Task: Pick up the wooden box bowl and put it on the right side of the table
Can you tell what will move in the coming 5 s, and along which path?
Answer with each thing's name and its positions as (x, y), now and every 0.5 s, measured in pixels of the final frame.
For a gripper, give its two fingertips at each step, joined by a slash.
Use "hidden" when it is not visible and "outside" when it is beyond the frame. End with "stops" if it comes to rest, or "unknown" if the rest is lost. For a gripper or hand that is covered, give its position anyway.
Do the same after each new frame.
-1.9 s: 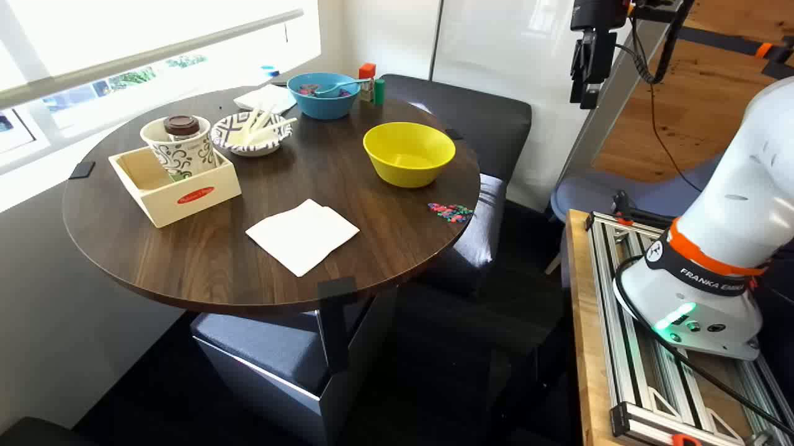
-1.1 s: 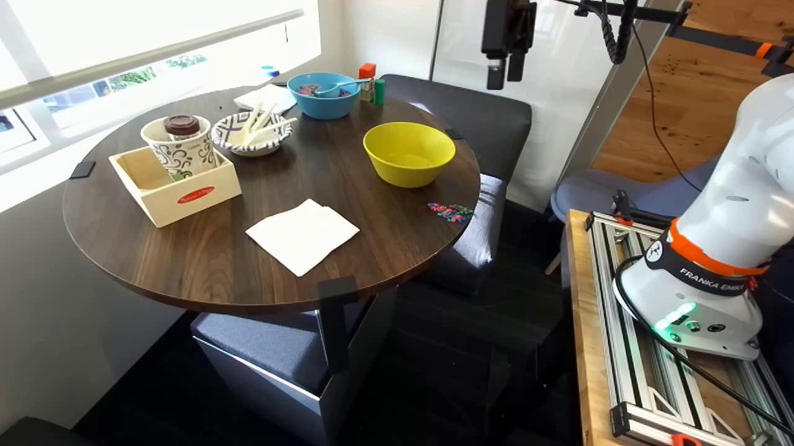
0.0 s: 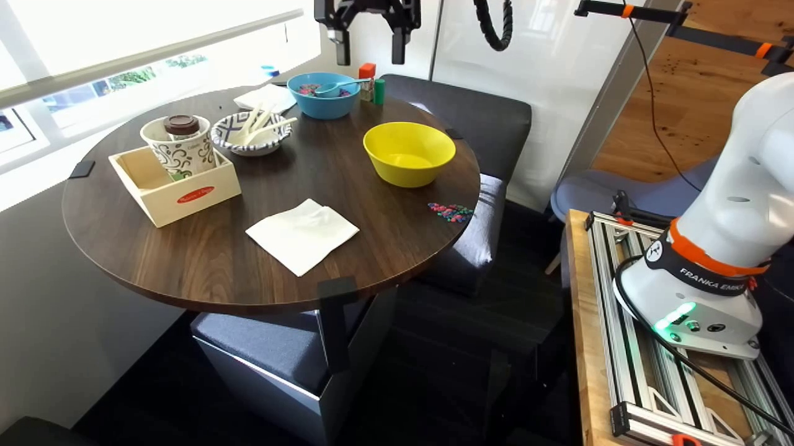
gripper: (396, 65)/(347, 67) (336, 90)/(276, 90) (301, 105)/(242, 124) (285, 80)/(232, 103) (231, 42)/(181, 73) (79, 65)/(29, 113) (42, 138)/(19, 186) (98, 160)/(93, 204) (148, 142)/(166, 186) (139, 156)/(162, 201) (155, 172)/(176, 210)

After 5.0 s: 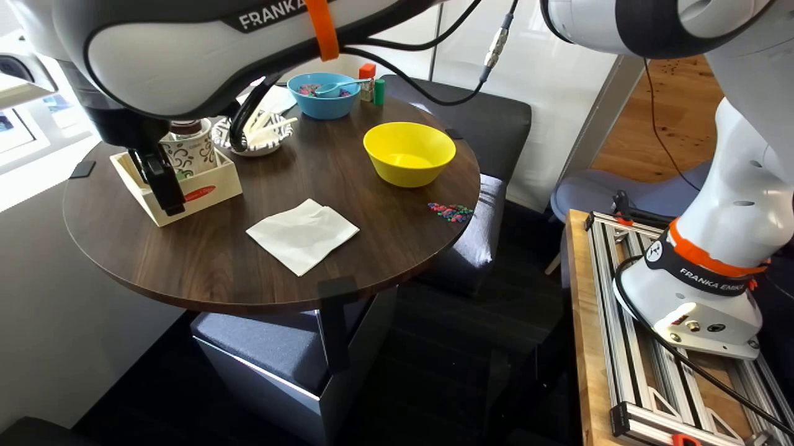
wooden box: (176, 183) (176, 183) (176, 182) (176, 181) (178, 180) (180, 178) (181, 177) (186, 176) (186, 176) (187, 176) (194, 169)
gripper: (155, 172)/(176, 210) (151, 179)/(165, 201) (145, 177)/(156, 197) (121, 152)/(143, 197) (137, 183)/(160, 226) (142, 177)/(163, 219) (151, 163)/(166, 205) (156, 170)/(169, 206) (150, 160)/(167, 203) (155, 178)/(183, 217) (167, 171)/(194, 209)

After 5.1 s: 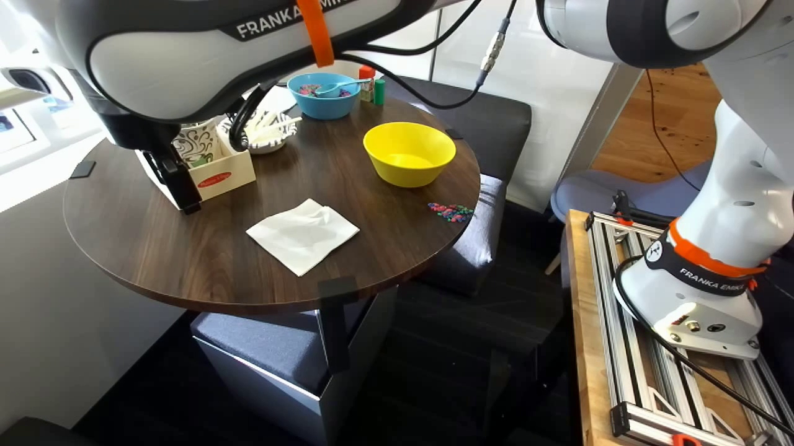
wooden box: (195, 168) (195, 168) (195, 168) (194, 175) (206, 172) (169, 144) (205, 131) (251, 133) (326, 104) (366, 98) (394, 101)
patterned paper cup: (191, 139) (192, 138) (192, 138) (194, 141) (203, 139) (167, 104) (207, 88) (256, 90) (327, 62) (369, 60) (401, 69)
small jar with brown lid: hidden (195, 125) hidden hidden hidden (164, 74) (211, 67) (261, 71) (331, 43) (373, 43) (405, 55)
gripper: (167, 170)/(193, 208) (169, 156)/(194, 195) (177, 170)/(200, 205) (202, 196)/(211, 209) (195, 197)/(197, 202) (149, 172)/(151, 178) (173, 153)/(175, 158) (230, 156)/(230, 161) (302, 126)/(302, 130) (359, 109)/(357, 112) (380, 114)/(377, 116)

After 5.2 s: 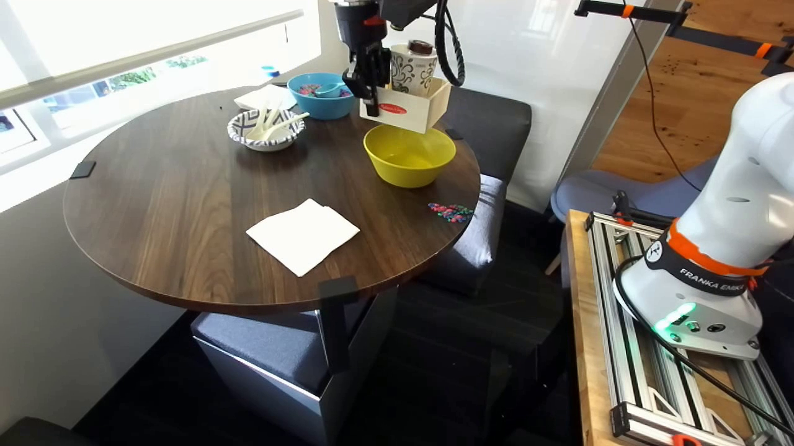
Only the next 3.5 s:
wooden box: (404, 103) (412, 86) (417, 96) (425, 105) (419, 105) (411, 109) (403, 115) (402, 118)
patterned paper cup: (413, 72) (420, 54) (425, 69) (432, 80) (426, 80) (419, 85) (411, 92) (408, 93)
small jar with brown lid: (418, 59) (425, 42) (430, 59) (436, 70) (430, 70) (422, 75) (414, 82) (412, 84)
gripper: (377, 112)/(375, 114) (395, 91)/(393, 94) (394, 102)/(393, 104) (409, 116)/(409, 118) (405, 116)/(405, 119) (388, 116)/(388, 119) (387, 125)/(387, 128) (383, 107)/(383, 122)

